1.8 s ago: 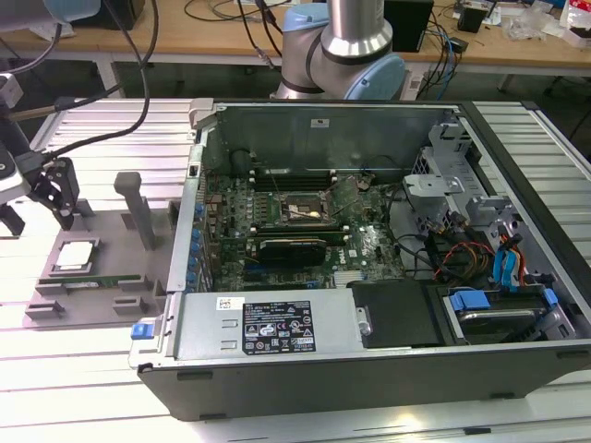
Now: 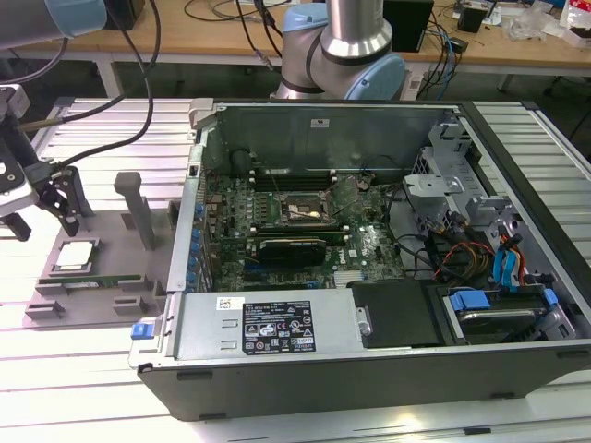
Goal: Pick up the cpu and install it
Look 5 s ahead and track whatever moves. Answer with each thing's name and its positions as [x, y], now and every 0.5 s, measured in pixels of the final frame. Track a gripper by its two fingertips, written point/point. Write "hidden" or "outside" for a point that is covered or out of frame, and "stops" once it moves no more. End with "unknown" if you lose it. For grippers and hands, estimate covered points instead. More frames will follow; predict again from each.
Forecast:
gripper: [76, 235]/[33, 239] [78, 236]/[35, 241] [79, 238]/[36, 242] [81, 239]/[38, 244] [83, 241]/[41, 246] [88, 246]/[46, 251] [92, 251]/[52, 256] [97, 255]/[57, 260] stops

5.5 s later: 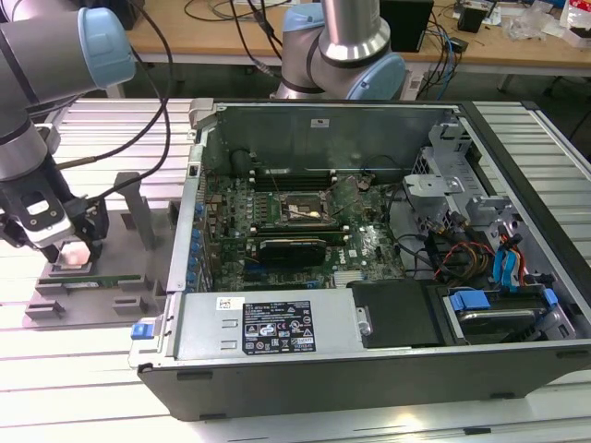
silver square CPU: [75, 255] [75, 255] [75, 255] [75, 254] [75, 254] [75, 253] [74, 252] [72, 251] [71, 249] [70, 247] [68, 245]
gripper: [100, 255]/[61, 260] [98, 255]/[59, 259] [99, 256]/[60, 261] [96, 257]/[65, 261] [96, 257]/[65, 261] [96, 257]/[65, 261] [94, 255]/[63, 258] [93, 253]/[61, 257] [92, 252]/[60, 255] stops

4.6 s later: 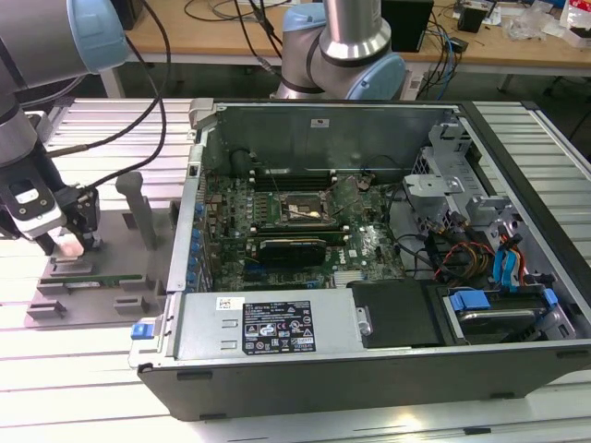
silver square CPU: [69, 246] [68, 245] [66, 243] [65, 241] [63, 238] [61, 236] [59, 234] [57, 231] [56, 229] stops
gripper: [91, 249]/[58, 253] [90, 247]/[57, 251] [89, 245]/[56, 249] [87, 243]/[54, 247] [86, 241]/[52, 245] [84, 238]/[50, 241] [82, 235]/[48, 239] [81, 233]/[46, 236] [80, 231]/[45, 235] stops

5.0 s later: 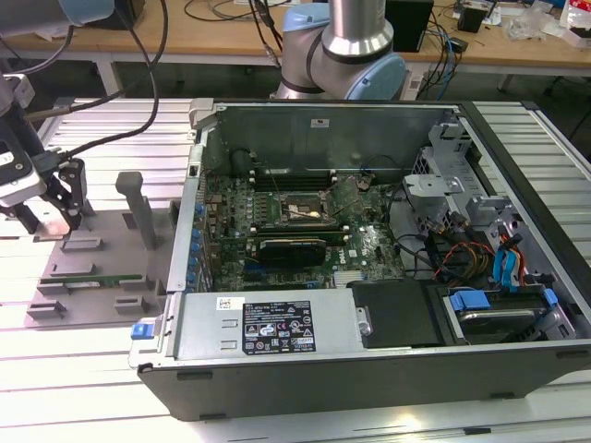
silver square CPU: [54, 225] [52, 224] [51, 222] [49, 221] [48, 219] [46, 217] [44, 215] [42, 213] [40, 211] [38, 208] [35, 206]
gripper: [78, 228]/[43, 232] [77, 226]/[41, 230] [76, 225]/[40, 229] [75, 224]/[39, 227] [73, 222]/[37, 225] [72, 220]/[35, 223] [71, 218]/[34, 222] [69, 217]/[33, 220] [67, 214]/[30, 218] [66, 213]/[28, 216] [64, 211]/[26, 215]

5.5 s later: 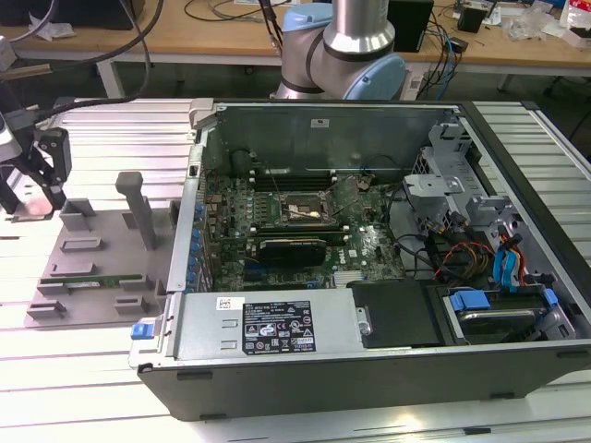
silver square CPU: [33, 204] [32, 200] [30, 196] [28, 193] [27, 189] [24, 184] [22, 179] [19, 174] [14, 167] [9, 158] [5, 152]
gripper: [62, 209]/[24, 212] [59, 205]/[20, 208] [55, 199]/[15, 202] [56, 193]/[17, 197] [56, 192]/[17, 195] [54, 187]/[14, 191] [52, 184]/[11, 188] [49, 180]/[8, 183] [47, 176]/[5, 180] [39, 164]/outside [36, 159]/outside

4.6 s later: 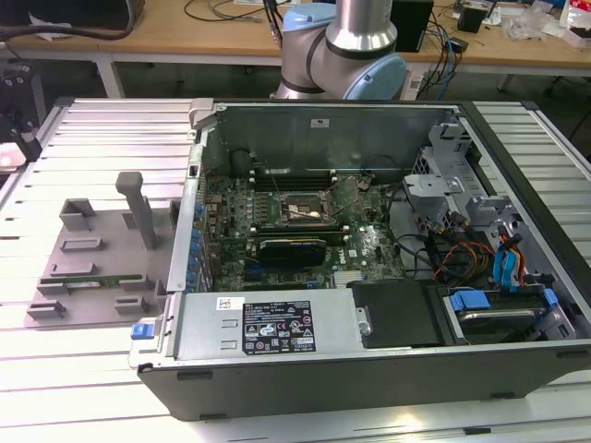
silver square CPU: [7, 156] [4, 151] [2, 147] [0, 144] [0, 141] [1, 138] [2, 138] [4, 138] [14, 139] [25, 139] [36, 139]
gripper: [38, 162]/outside [35, 158]/outside [32, 154]/outside [30, 151]/outside [27, 146]/outside [27, 146]/outside [27, 146]/outside [36, 146]/outside [50, 146]/[5, 149] [60, 146]/[16, 149] [71, 145]/[27, 149]

